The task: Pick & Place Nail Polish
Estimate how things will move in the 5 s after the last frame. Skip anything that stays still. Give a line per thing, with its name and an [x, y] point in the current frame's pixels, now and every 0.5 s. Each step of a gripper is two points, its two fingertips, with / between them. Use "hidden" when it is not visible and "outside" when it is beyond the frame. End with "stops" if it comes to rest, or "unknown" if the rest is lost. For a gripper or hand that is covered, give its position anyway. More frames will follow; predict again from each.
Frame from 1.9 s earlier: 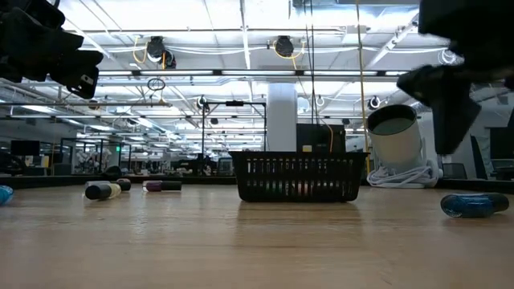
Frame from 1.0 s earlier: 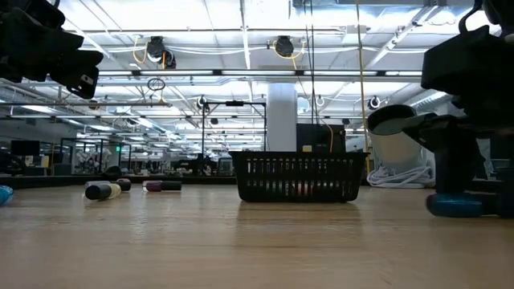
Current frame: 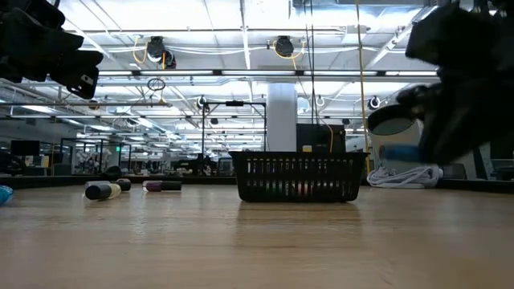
dark teal nail polish bottle: [413, 154] [359, 54] hidden hidden hidden hidden hidden hidden hidden hidden hidden
robot's right gripper: [409, 166]/[404, 165] [354, 73]/[352, 76] outside outside outside outside outside outside outside outside outside

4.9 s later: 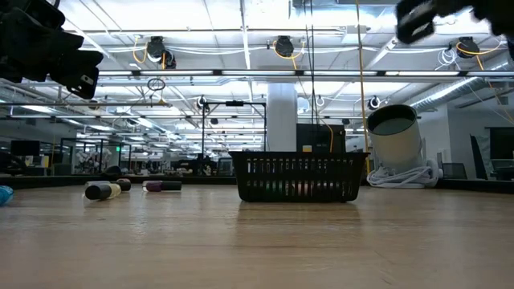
dark teal nail polish bottle: hidden [307, 75] [290, 121] [283, 169] [283, 189] stops
robot's left gripper: [103, 54]/[85, 41] [103, 54]/[85, 41] [103, 54]/[85, 41] [103, 54]/[85, 41] [103, 54]/[85, 41] [103, 54]/[85, 41] [103, 50]/[85, 35] [115, 59]/[103, 46] [125, 80]/[127, 70] [122, 142]/[134, 138] [108, 172]/[138, 172]
robot's right gripper: outside [308, 97]/[306, 100] [285, 149]/[285, 150] [284, 145]/[283, 151] [326, 39]/[313, 61] [388, 46]/[374, 61] [406, 54]/[390, 66] [411, 45]/[395, 57] [411, 49]/[395, 61] stops

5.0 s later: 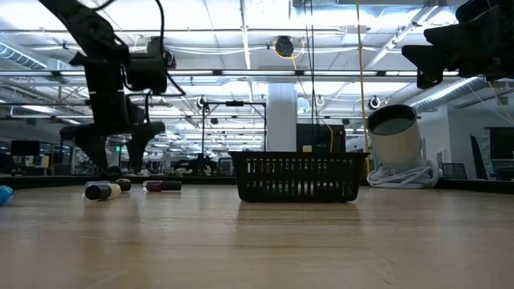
pink nail polish bottle: [123, 185] [123, 185] [123, 185] [123, 185] [125, 185] [149, 163] [182, 104] [211, 34] hidden hidden hidden
robot's left gripper: [108, 172]/[138, 172] [114, 186]/[141, 187] [102, 191]/[130, 194] [99, 192]/[126, 195] [109, 193]/[119, 194] [127, 188]/[130, 188] [187, 109]/[189, 108] [214, 2]/outside outside outside outside

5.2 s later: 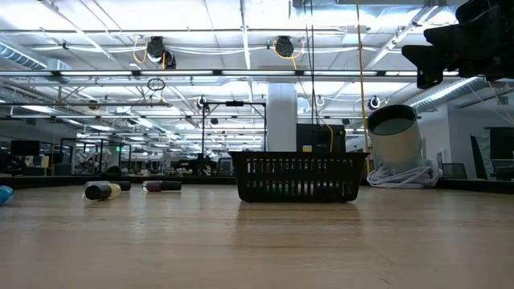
pink nail polish bottle: hidden hidden hidden hidden [259, 77] [301, 118] [317, 138] [313, 163] [310, 189] stops
robot's left gripper: outside outside outside [213, 6]/[213, 2] [255, 79]/[255, 76] [290, 127]/[290, 126] [297, 146]/[297, 145] [294, 150]/[295, 149] [258, 118]/[260, 117] [190, 137]/[196, 140] [165, 166]/[168, 173]

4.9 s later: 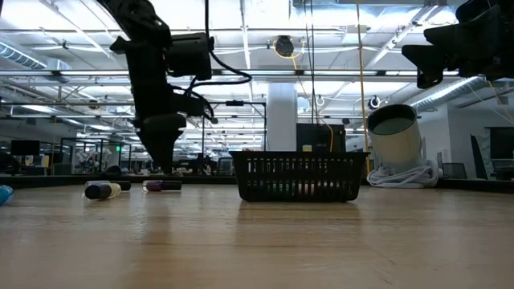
dark purple nail polish bottle: [162, 186] [162, 186] [161, 186] [159, 186] [159, 186] [155, 186] [151, 186] [151, 185] [180, 173] [229, 108] hidden
robot's left gripper: [162, 166]/[168, 171] [182, 169]/[181, 174] [172, 193]/[171, 198] [170, 196]/[170, 196] [174, 195]/[174, 196] [169, 187]/[171, 189] [158, 188]/[160, 190] [159, 188]/[159, 189] [189, 172]/[190, 173] [239, 102]/[240, 100] [262, 43]/[261, 40]

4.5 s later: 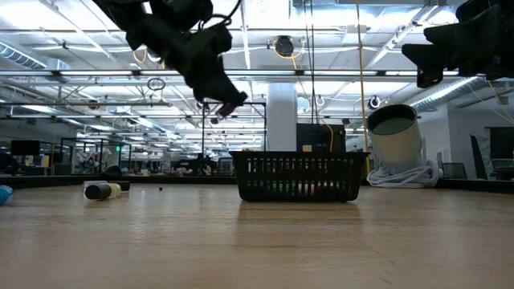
robot's left gripper: [239, 102]/[240, 100] [262, 43]/[261, 40] outside outside outside outside outside outside outside outside outside

